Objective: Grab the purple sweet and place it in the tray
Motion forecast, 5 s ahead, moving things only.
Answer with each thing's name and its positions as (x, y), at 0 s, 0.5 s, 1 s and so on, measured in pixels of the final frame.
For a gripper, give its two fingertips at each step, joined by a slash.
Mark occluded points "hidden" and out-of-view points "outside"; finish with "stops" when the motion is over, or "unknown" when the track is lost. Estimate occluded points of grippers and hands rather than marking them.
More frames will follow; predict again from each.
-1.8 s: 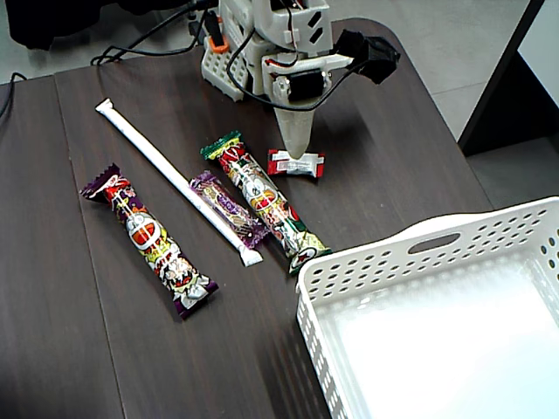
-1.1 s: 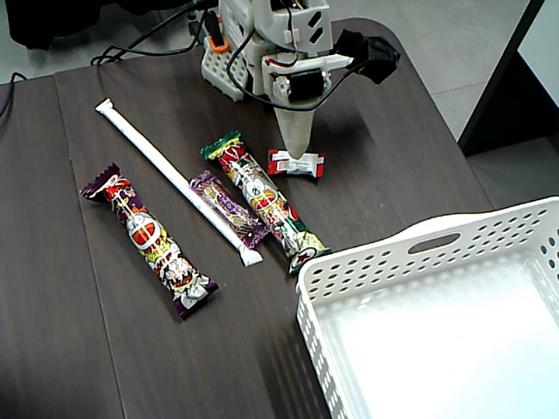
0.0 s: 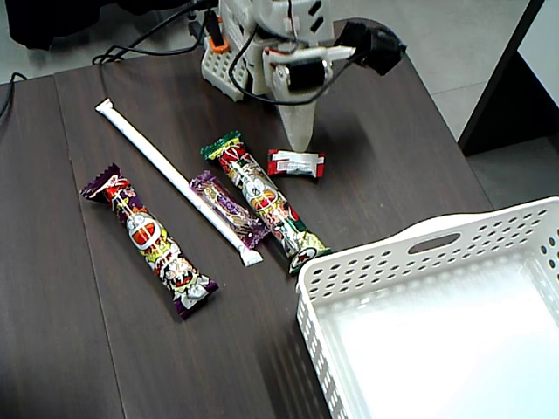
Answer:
white robot gripper: (299, 152)/(300, 148) (257, 143)/(260, 138) (225, 146)/(230, 142) (190, 159)/(195, 155) (164, 173)/(171, 169) (160, 185)/(167, 181) (170, 193)/(177, 188) (171, 202)/(183, 194) (156, 213)/(180, 198) (142, 225)/(178, 201) (134, 238)/(175, 210)

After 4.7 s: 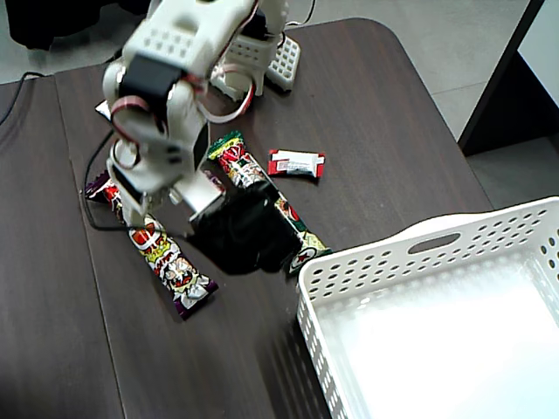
purple cartoon-wrapped snack stick: (149, 240) (149, 240) (149, 240) (149, 240) (151, 238) (152, 222) (160, 175) (285, 159) (359, 199) (434, 239) (501, 267)
white robot gripper: (136, 230)/(177, 203) (133, 243)/(174, 215) (130, 257)/(171, 228) (132, 267)/(172, 237) (141, 264)/(169, 241) (145, 245)/(165, 226) (160, 202)/(178, 181) (301, 184)/(305, 160) (385, 219)/(380, 194) (469, 254)/(456, 228) (543, 278)/(523, 251)

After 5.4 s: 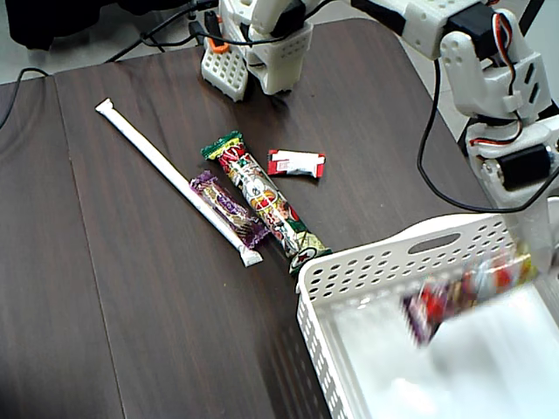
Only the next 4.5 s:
purple cartoon-wrapped snack stick: (498, 276) (480, 328) (477, 339) stops
white robot gripper: (548, 273)/(524, 244) (550, 275)/(510, 238) (513, 251)/(496, 229) (444, 170)/(440, 163) (393, 148)/(392, 144) (349, 145)/(349, 140) (305, 142)/(306, 137) (292, 151)/(293, 146) (289, 159)/(289, 154) (287, 162)/(288, 157)

